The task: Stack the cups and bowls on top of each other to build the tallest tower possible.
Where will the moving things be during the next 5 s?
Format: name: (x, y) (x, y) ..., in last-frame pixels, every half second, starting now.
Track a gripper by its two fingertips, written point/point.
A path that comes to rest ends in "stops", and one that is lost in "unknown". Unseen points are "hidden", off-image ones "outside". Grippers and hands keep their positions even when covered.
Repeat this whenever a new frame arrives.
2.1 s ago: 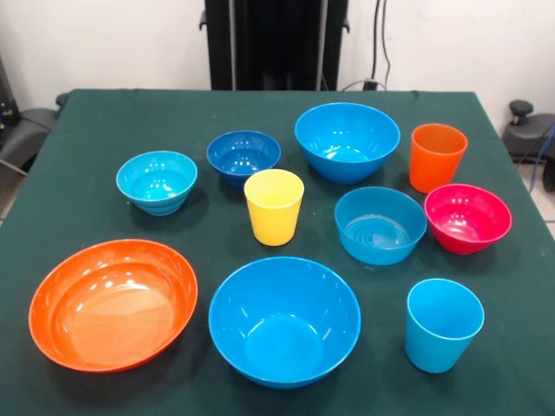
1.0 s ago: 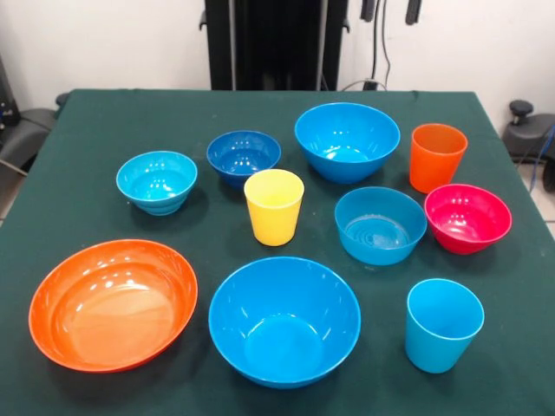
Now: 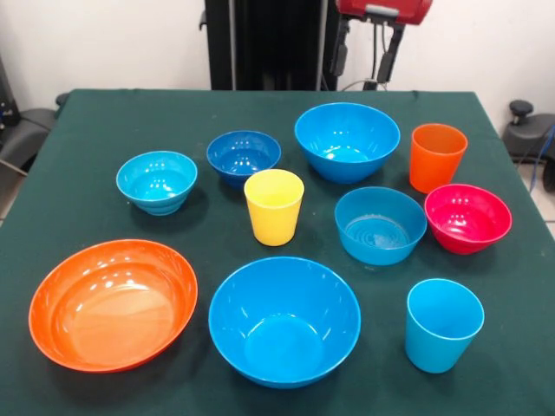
gripper: (381, 82)/(347, 76) (367, 104)/(334, 97) (351, 119)/(318, 111) (336, 135)/(304, 125) (324, 143)/(292, 132) (320, 150)/(289, 139) (319, 164)/(287, 151) (315, 183)/(283, 170) (314, 191)/(282, 179) (309, 198)/(278, 186) (305, 204)/(274, 191)

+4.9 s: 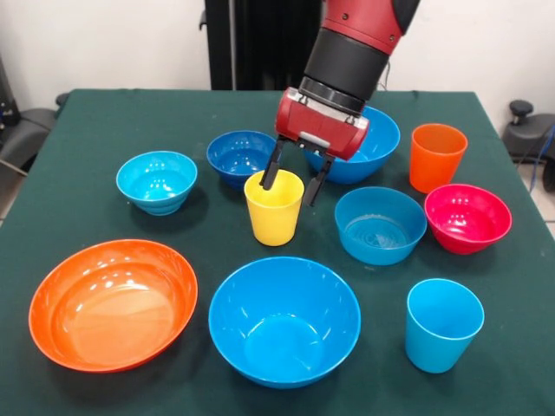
gripper: (305, 204)/(274, 191) (304, 208)/(273, 195) (303, 221)/(272, 208) (303, 228)/(272, 215) (312, 211)/(279, 198) (310, 173)/(277, 159) (308, 172)/(275, 158) (308, 180)/(277, 167) (309, 194)/(280, 180) (305, 212)/(277, 198) (303, 217)/(275, 204)

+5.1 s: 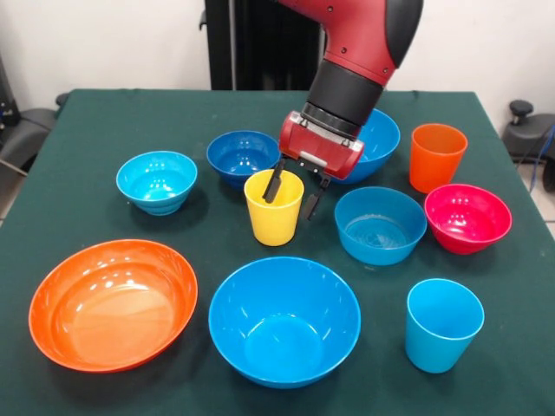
gripper: (303, 217)/(275, 204) (300, 219)/(271, 205) (291, 219)/(263, 206) stops

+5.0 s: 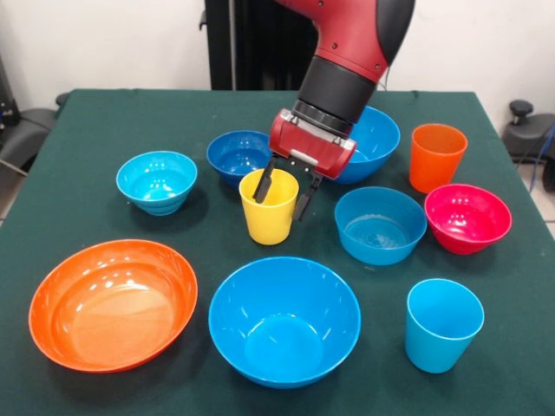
yellow cup: (269, 205) (269, 205) (269, 205) (261, 207) (256, 209) (257, 209) (259, 206) (270, 182) (285, 151) (298, 129) (312, 121)
gripper: (294, 218)/(266, 204) (296, 216)/(266, 202) (295, 216)/(266, 202) (281, 209)/(281, 209) (285, 212)/(285, 212) (285, 212)/(285, 212) (286, 211)/(286, 211) (295, 185)/(295, 185) (314, 148)/(314, 148) (324, 132)/(324, 132) (340, 123)/(340, 123)

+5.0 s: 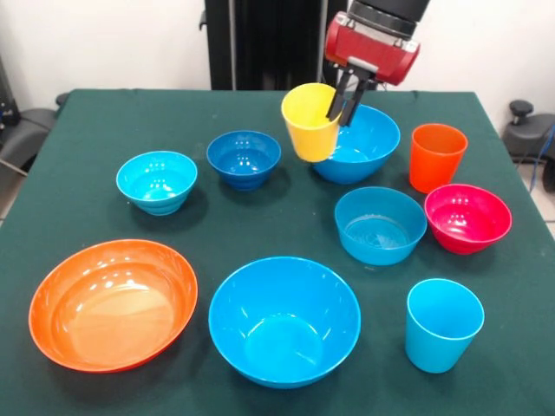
yellow cup: (312, 121) (326, 97) (329, 85) (330, 83) (341, 83) (357, 89) (353, 99) (344, 110) (336, 112) (337, 117) (343, 124)
gripper: (340, 123)/(340, 123) (355, 99)/(355, 99) (357, 88)/(357, 88) (355, 85)/(355, 85) (366, 86)/(366, 86) (384, 92)/(384, 92) (375, 105)/(375, 105) (365, 117)/(365, 117) (356, 119)/(356, 119) (359, 123)/(359, 123) (367, 129)/(367, 129)

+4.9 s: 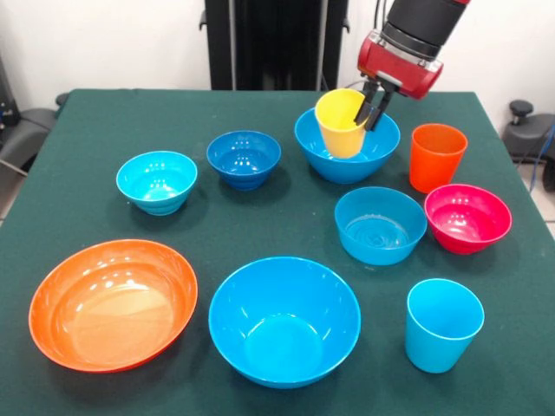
yellow cup: (343, 122) (345, 130) (341, 134) (339, 135) stops
gripper: (365, 128)/(365, 128) (368, 136)/(368, 136) (362, 141)/(362, 141) (362, 141)/(362, 141) (358, 143)/(358, 143) stops

